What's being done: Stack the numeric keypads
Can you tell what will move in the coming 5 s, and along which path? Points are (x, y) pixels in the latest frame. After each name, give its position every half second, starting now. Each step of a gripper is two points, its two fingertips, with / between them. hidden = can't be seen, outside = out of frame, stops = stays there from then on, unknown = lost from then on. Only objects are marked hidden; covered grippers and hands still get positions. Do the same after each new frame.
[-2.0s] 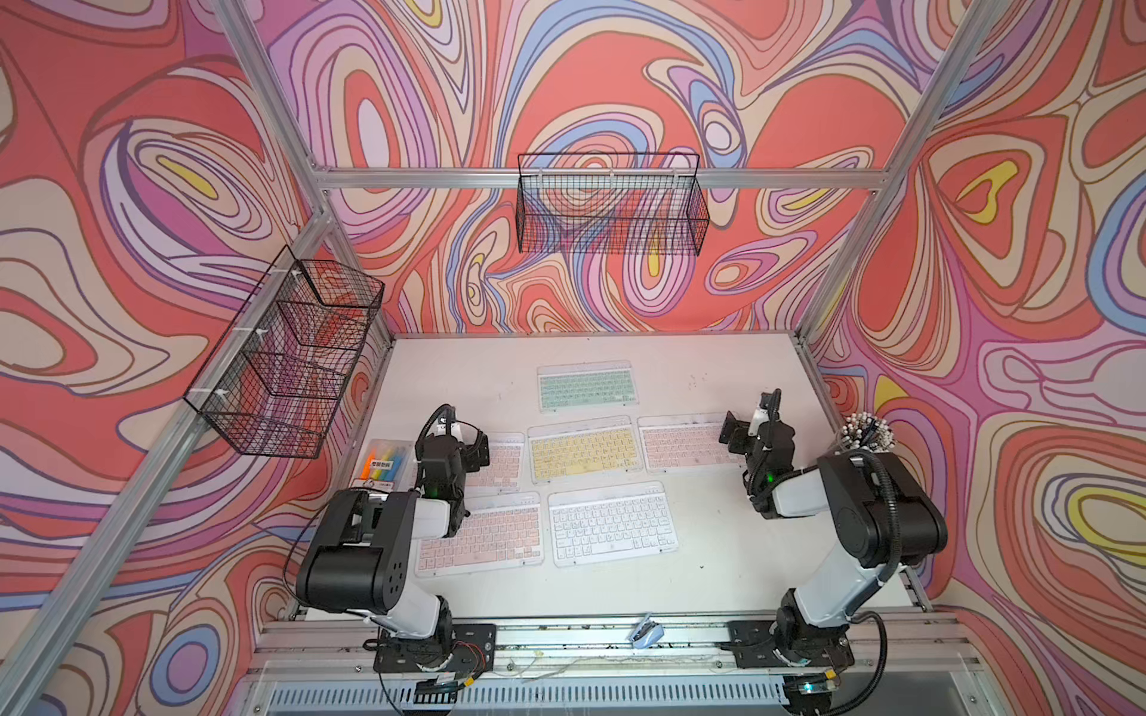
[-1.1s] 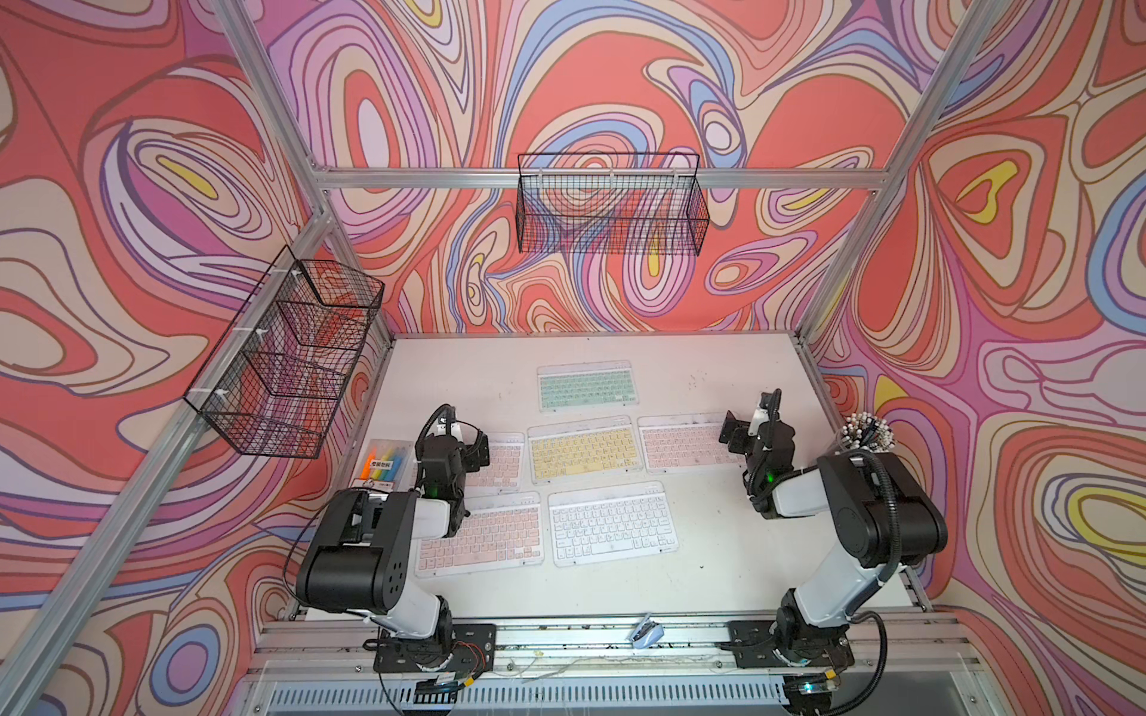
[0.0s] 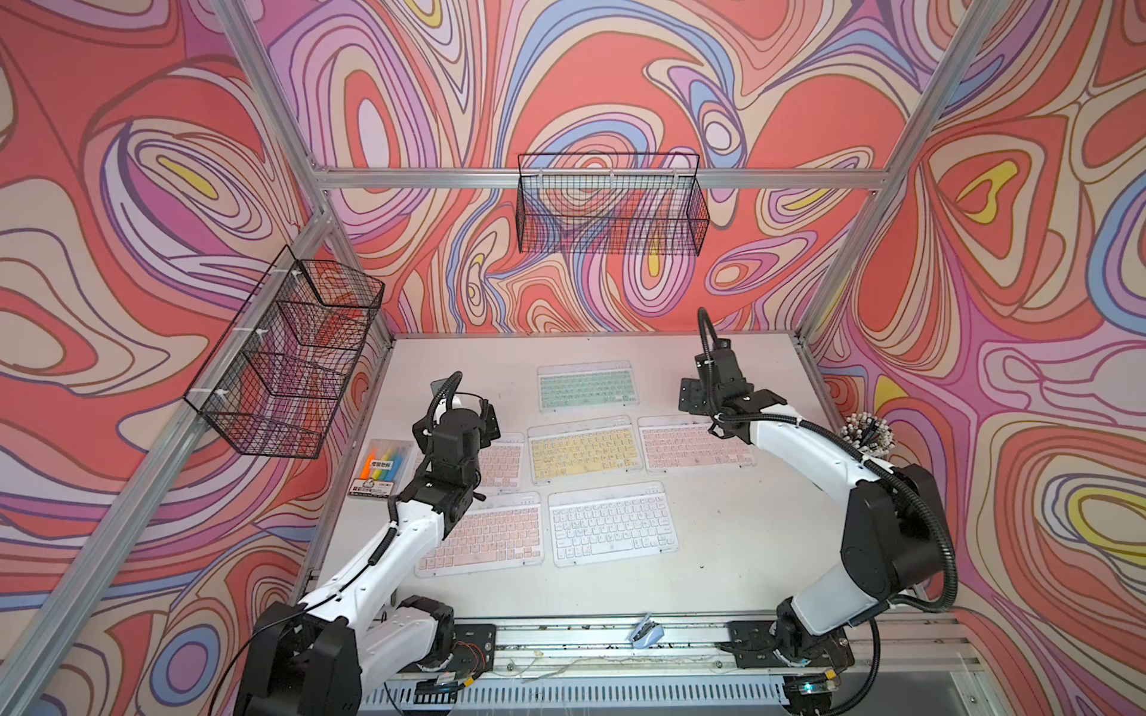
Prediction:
robot's left gripper: (431, 414)/(479, 402) (501, 460)/(549, 465) (505, 497)/(552, 501) (529, 524)/(575, 519) (543, 532)/(587, 526) (550, 531)/(595, 527) (556, 525)/(601, 523) (558, 524)/(602, 522) (558, 524)/(602, 522) (561, 519)/(602, 516) (562, 517)/(602, 512)
robot's right gripper: (691, 389)/(735, 393) (640, 437)/(683, 431) (635, 476)/(676, 470) (639, 488)/(675, 488) (642, 503)/(677, 503) (643, 514)/(677, 514) (647, 520)/(682, 522) (650, 516)/(684, 518) (642, 511)/(676, 515) (652, 512)/(679, 524) (658, 491)/(680, 507)

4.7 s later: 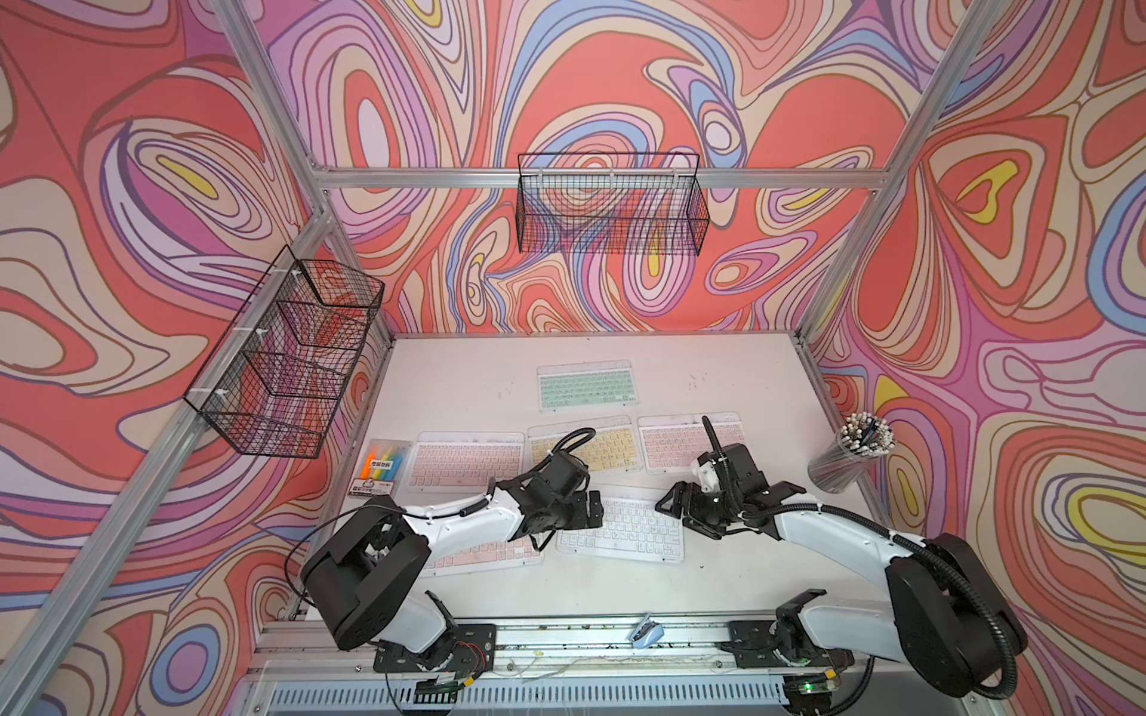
white keyboard: (628, 524) (624, 512) (621, 499) (626, 496) (626, 497) (626, 497) (625, 478) (611, 427) (596, 382) (585, 356) (582, 371)
robot's left gripper: (562, 517)/(603, 513) (561, 517)/(600, 511) (562, 509)/(598, 500) (566, 508)/(600, 499) (566, 514)/(599, 504) (564, 517)/(597, 506) (548, 505)/(581, 490) (543, 459)/(576, 443) (536, 445)/(572, 433) stops
robot's right gripper: (655, 508)/(680, 522) (659, 483)/(679, 498) (662, 477)/(678, 491) (654, 469)/(664, 481) (655, 486)/(663, 493) (663, 490)/(663, 490) (664, 478)/(664, 478) (647, 424)/(647, 424) (623, 366)/(623, 367) (619, 346)/(619, 347) (616, 361)/(616, 362)

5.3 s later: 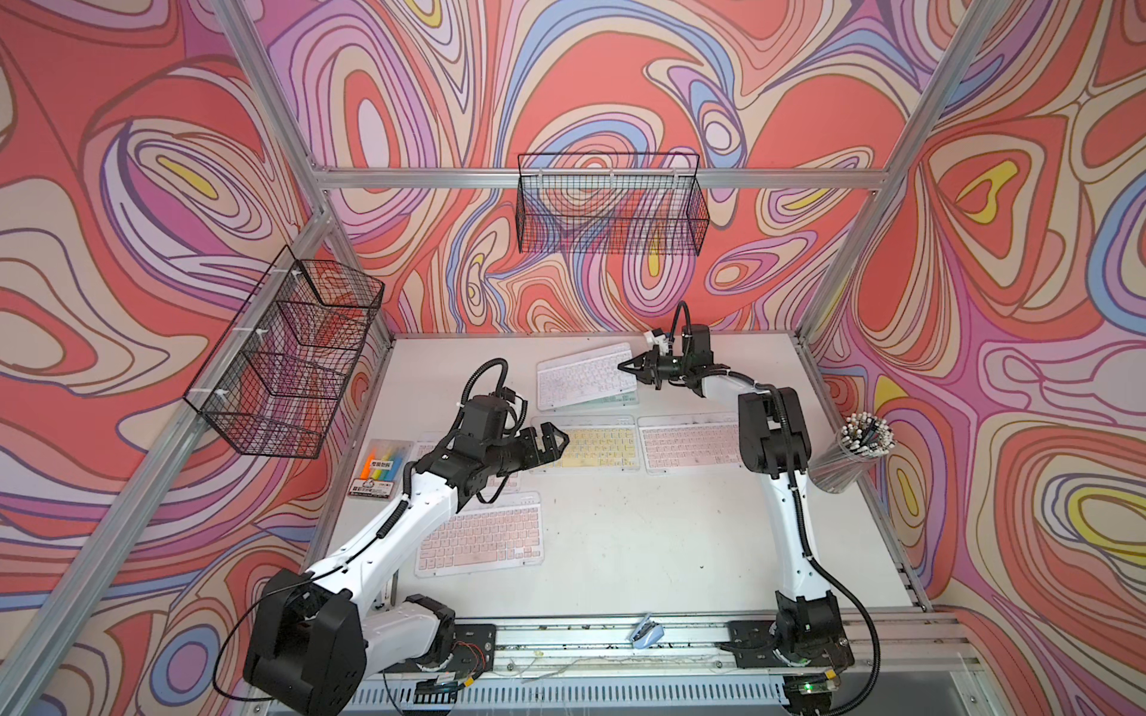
robot's left gripper: (531, 451)/(567, 439) (531, 455)/(567, 443) (530, 458)/(567, 445) (530, 464)/(566, 451) (529, 469)/(565, 456) (525, 475)/(562, 462) (510, 475)/(549, 461) (477, 476)/(519, 459) (457, 486)/(501, 469) (430, 528)/(465, 494) (440, 527)/(473, 493)
robot's right gripper: (619, 366)/(619, 366) (620, 370)/(620, 370) (625, 369)/(627, 374) (627, 372)/(630, 376) (625, 370)/(628, 375) (624, 369)/(630, 376) (626, 370)/(633, 377) (635, 352)/(660, 367) (635, 355)/(672, 361) (626, 425)/(664, 430) (616, 433)/(654, 438)

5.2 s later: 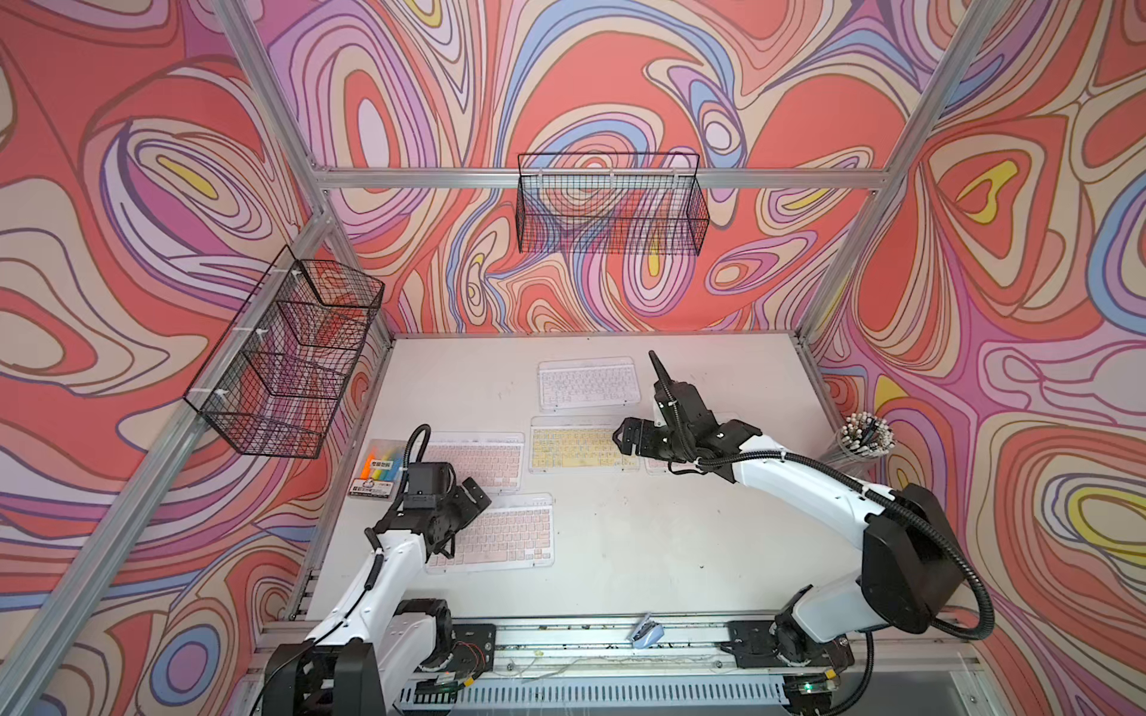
pink keyboard: (492, 533) (548, 537) (557, 537) stops
robot's left gripper: (450, 529)/(483, 497) (503, 534)/(541, 509) (514, 522)/(555, 502) (496, 527)/(540, 510) (493, 533)/(537, 518) (495, 540)/(539, 525) (490, 540)/(534, 525) (488, 540)/(533, 525) (498, 541)/(541, 525) stops
robot's right gripper: (615, 436)/(652, 442) (614, 455)/(653, 463) (608, 482)/(651, 484) (602, 495)/(645, 496) (596, 506)/(637, 507) (589, 519)/(629, 520) (584, 519)/(623, 520) (581, 521)/(620, 522) (585, 526)/(622, 529) (601, 522)/(629, 529) (605, 511)/(622, 523)

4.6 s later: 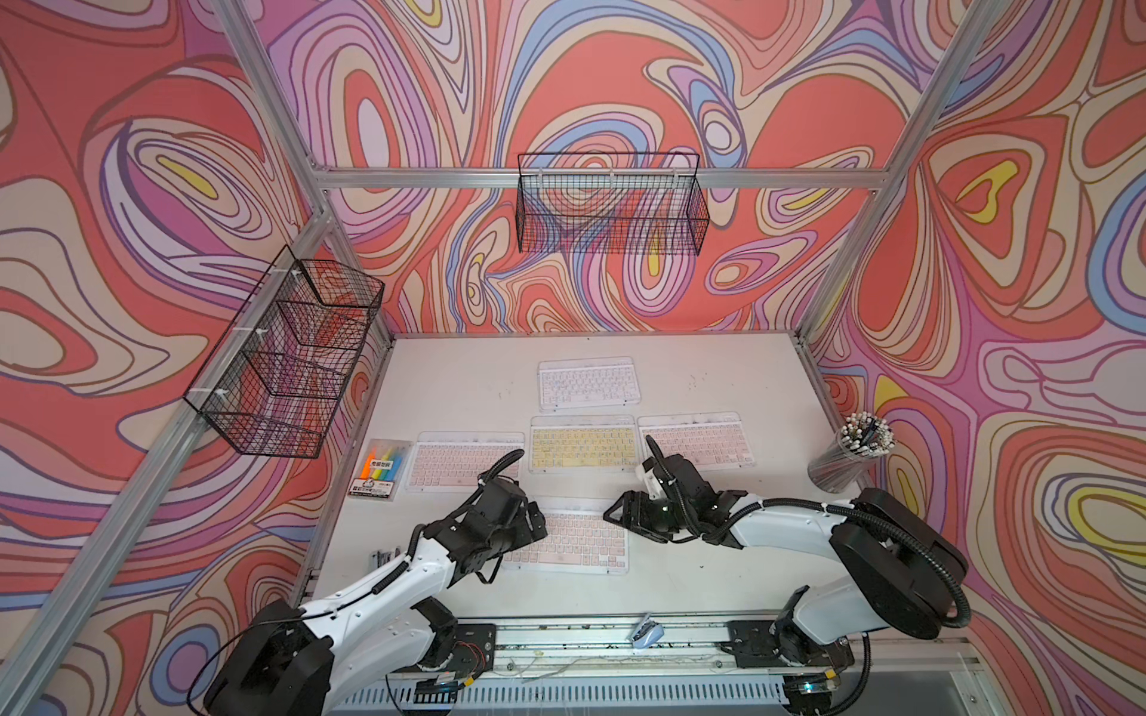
pink keyboard: (568, 535) (563, 533) (561, 532) (563, 532) (573, 527) (579, 523) (580, 523) (574, 521) (568, 497) (578, 431) (585, 375)
robot's left gripper: (503, 537)/(543, 521) (499, 534)/(532, 518) (497, 530)/(529, 514) (496, 529)/(528, 513) (511, 534)/(541, 517) (516, 534)/(545, 517) (518, 533)/(547, 516) (514, 538)/(547, 522) (502, 498)/(537, 482) (506, 480)/(541, 463) (523, 444)/(557, 430)
robot's right gripper: (605, 517)/(629, 527) (604, 509)/(620, 521) (607, 512)/(617, 522) (607, 513)/(616, 524) (600, 510)/(607, 519) (615, 510)/(621, 513) (626, 509)/(630, 512) (619, 503)/(620, 503) (612, 482)/(612, 482) (616, 420)/(616, 420) (630, 360)/(630, 360)

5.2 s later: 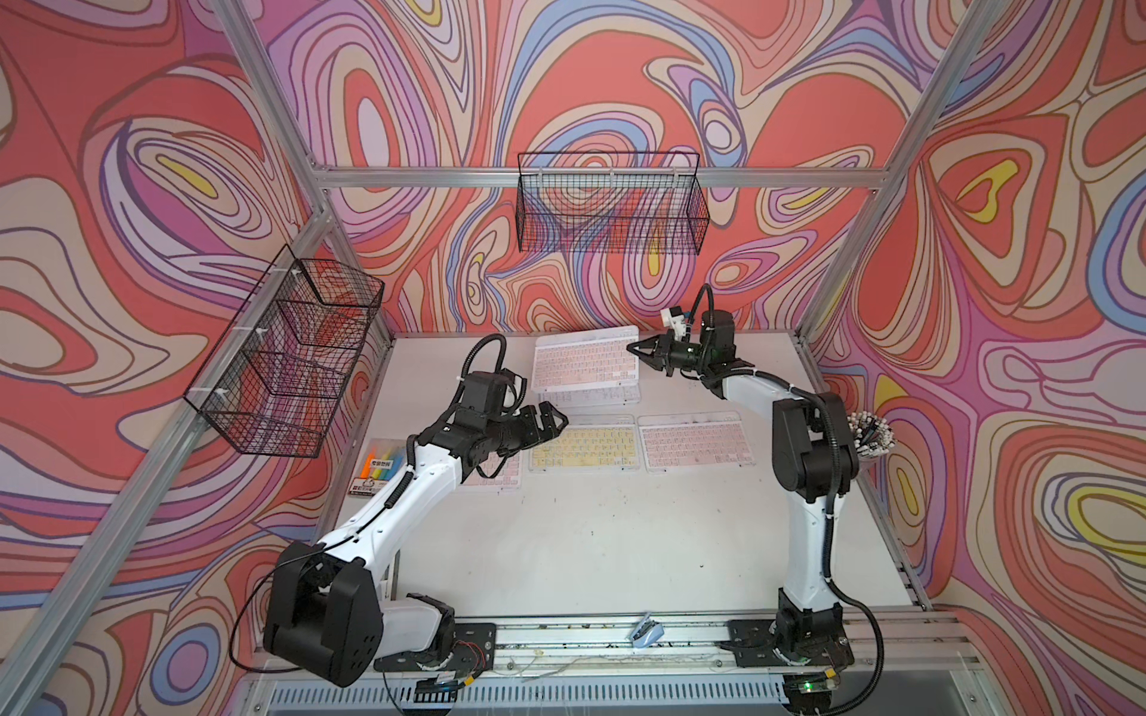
robot's right gripper: (629, 348)/(629, 348) (629, 346)/(629, 346) (627, 357)/(627, 358) (629, 362)/(629, 363) (630, 361)/(633, 366) (633, 362)/(638, 369) (646, 340)/(669, 357) (643, 377)/(677, 388) (629, 391)/(669, 398) (619, 425)/(655, 430) (610, 437)/(643, 443)

